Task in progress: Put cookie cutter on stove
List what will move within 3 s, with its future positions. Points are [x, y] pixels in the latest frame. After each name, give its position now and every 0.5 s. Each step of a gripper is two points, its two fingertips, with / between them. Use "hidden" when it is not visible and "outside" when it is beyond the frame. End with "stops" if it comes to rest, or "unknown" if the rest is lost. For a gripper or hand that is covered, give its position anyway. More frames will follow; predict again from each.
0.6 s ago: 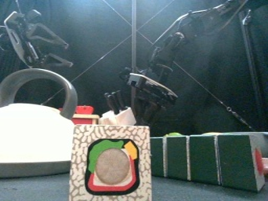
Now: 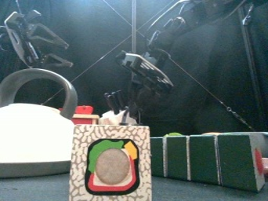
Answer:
metal cookie cutter: [131, 125] [95, 115] [58, 105] [46, 107] [49, 109] hidden hidden
left gripper: [68, 46]/[72, 65] [56, 41]/[55, 53] [44, 36]/[38, 42] [42, 35]/[34, 39] stops
right gripper: [124, 123]/[139, 125] [88, 115]/[101, 116] [53, 106]/[62, 108] [39, 106]/[51, 109] [39, 107]/[53, 111] [33, 107]/[44, 110] [26, 108]/[38, 112]

